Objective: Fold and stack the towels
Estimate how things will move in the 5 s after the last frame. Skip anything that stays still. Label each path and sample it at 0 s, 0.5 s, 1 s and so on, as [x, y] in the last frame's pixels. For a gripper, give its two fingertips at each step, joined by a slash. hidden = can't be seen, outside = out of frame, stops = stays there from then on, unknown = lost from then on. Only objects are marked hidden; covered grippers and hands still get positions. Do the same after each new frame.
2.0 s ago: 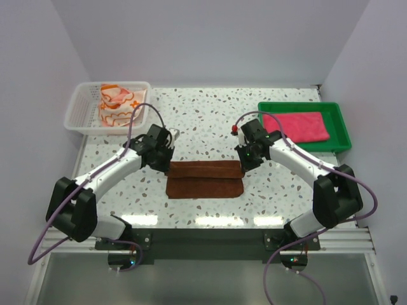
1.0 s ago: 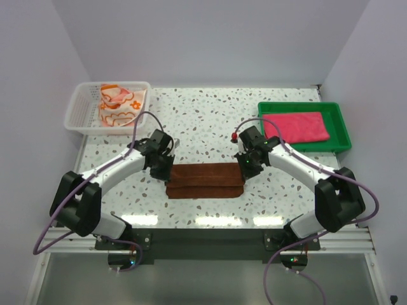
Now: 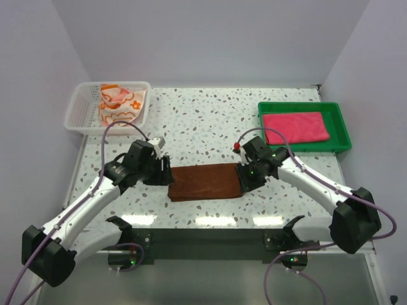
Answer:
brown towel: [207, 182] [207, 182] [208, 183] [210, 183] [201, 181] stops
robot's left gripper: [162, 180]/[174, 181] [179, 185]/[183, 185] [170, 192]/[173, 192] [176, 177]/[179, 176] [162, 175]/[170, 174] [196, 165]/[216, 174] [226, 184]/[236, 193] [227, 188]/[235, 195] [229, 191]/[229, 191] [227, 186]/[227, 186] [229, 187]/[229, 187]
robot's right gripper: [241, 192]/[246, 190] [232, 187]/[237, 187] [240, 188]/[244, 188] [238, 168]/[241, 168] [243, 168]/[248, 169] [258, 166]/[279, 171] [258, 173]/[279, 179] [256, 177]/[275, 182] [247, 175]/[265, 183] [225, 170]/[237, 181] [220, 176]/[225, 181]

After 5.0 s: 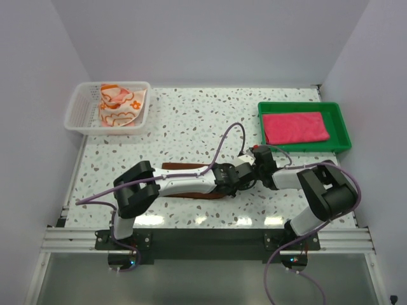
brown towel: [198, 181] [200, 179] [233, 139] [264, 126] [275, 125] [278, 125] [287, 125] [294, 127] [294, 127] stops
robot's left gripper: [229, 187]/[229, 187] [217, 172]/[237, 182] [153, 141]/[176, 142] [132, 153]/[156, 154] [129, 153]/[153, 152] stops
robot's right gripper: [221, 178]/[225, 182] [226, 171]/[226, 172] [248, 127]/[249, 127] [291, 113]/[291, 113] [302, 116]/[302, 115] [307, 113]/[307, 113] [312, 115]/[313, 115] [314, 115]/[315, 115] [316, 113]/[317, 113] [319, 116]/[322, 116] [320, 114]/[337, 114]

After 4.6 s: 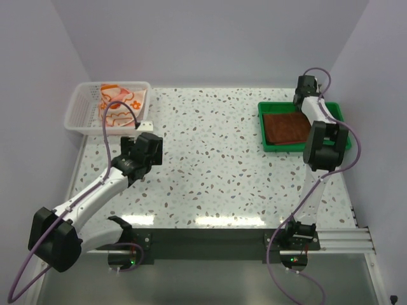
orange and white patterned towel: [120, 105] [120, 105] [120, 105] [121, 106] [120, 104] [148, 106] [203, 118] [219, 170] stops
robot's left gripper: [130, 154]/[153, 154] [129, 154]/[152, 154] [112, 118]/[134, 110] [105, 110]/[119, 100] [114, 110]/[114, 110] [94, 54]/[94, 53] [187, 101]/[191, 101] [182, 151]/[200, 156] [176, 147]/[188, 146] [183, 143]/[191, 142] [184, 137]/[184, 137]
robot's right gripper: [318, 118]/[323, 117] [316, 112]/[335, 113] [239, 132]/[260, 128] [223, 153]/[242, 148] [222, 156]/[240, 151] [224, 151]/[243, 146] [235, 145]/[256, 139] [238, 158]/[257, 153] [232, 145]/[246, 144] [231, 144]/[238, 145] [236, 138]/[236, 138]

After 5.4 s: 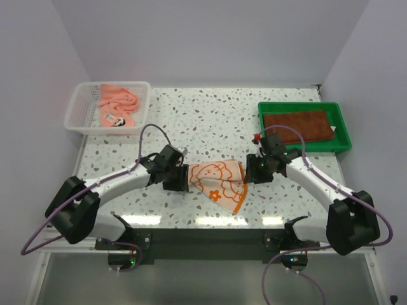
orange and white patterned towel: [220, 182] [218, 182] [218, 182] [218, 182] [214, 173] [209, 162] [210, 164] [215, 168] [215, 168] [215, 169] [215, 176]
robot's left gripper: [179, 189]/[188, 189] [171, 170]/[186, 169] [184, 169]/[188, 168] [186, 165]/[186, 165] [188, 123]/[188, 123] [163, 138]/[179, 137] [182, 144]/[196, 145] [182, 149]/[195, 149] [179, 147]/[196, 147] [200, 184]/[211, 188] [197, 193]/[207, 198]
robot's right gripper: [244, 182]/[253, 182] [235, 158]/[245, 158] [228, 161]/[236, 162] [230, 163]/[230, 163] [231, 138]/[232, 138] [226, 158]/[233, 157] [234, 180]/[239, 179] [250, 204]/[259, 204] [240, 175]/[247, 174] [240, 171]/[244, 170] [242, 189]/[246, 189]

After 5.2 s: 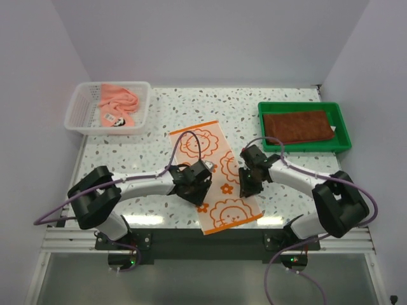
orange and white patterned towel: [215, 178] [216, 189] [216, 189] [216, 189] [216, 189] [216, 189] [212, 179] [205, 163] [200, 152] [199, 162] [198, 169]
robot's left gripper: [191, 198]/[202, 203] [172, 171]/[193, 175] [166, 131]/[182, 135] [171, 130]/[183, 136] [173, 130]/[185, 137] [176, 132]/[186, 139] [181, 137]/[181, 137] [182, 132]/[182, 132] [178, 97]/[178, 97] [173, 114]/[173, 114] [168, 159]/[168, 159]
robot's right gripper: [240, 197]/[245, 197] [228, 185]/[239, 181] [231, 136]/[238, 132] [226, 129]/[231, 125] [225, 132]/[230, 129] [226, 132]/[226, 132] [226, 132]/[226, 132] [227, 131]/[227, 131] [228, 99]/[228, 99] [228, 119]/[228, 119] [227, 161]/[227, 161]

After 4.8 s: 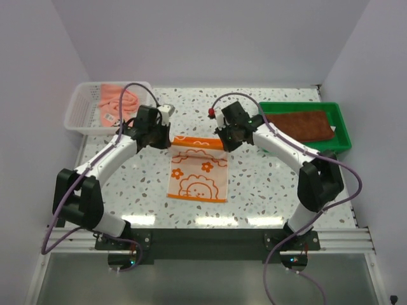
orange and white patterned towel: [198, 168] [198, 171] [198, 172] [198, 173] [198, 175] [198, 177] [200, 180] [205, 184] stops
robot's left gripper: [169, 144]/[169, 144] [168, 162]/[168, 162] [166, 162]/[166, 162] [169, 180]/[169, 180] [168, 180]/[169, 180] [167, 177]/[167, 177] [169, 191]/[170, 191] [161, 200]/[167, 200] [158, 195]/[173, 194] [157, 192]/[174, 189] [168, 204]/[179, 203]
robot's right gripper: [227, 148]/[227, 148] [227, 163]/[227, 163] [226, 166]/[226, 166] [227, 180]/[227, 180] [227, 181]/[227, 181] [228, 179]/[228, 179] [229, 190]/[229, 190] [234, 201]/[236, 200] [228, 220]/[231, 216] [222, 212]/[229, 206] [235, 208]/[243, 206]

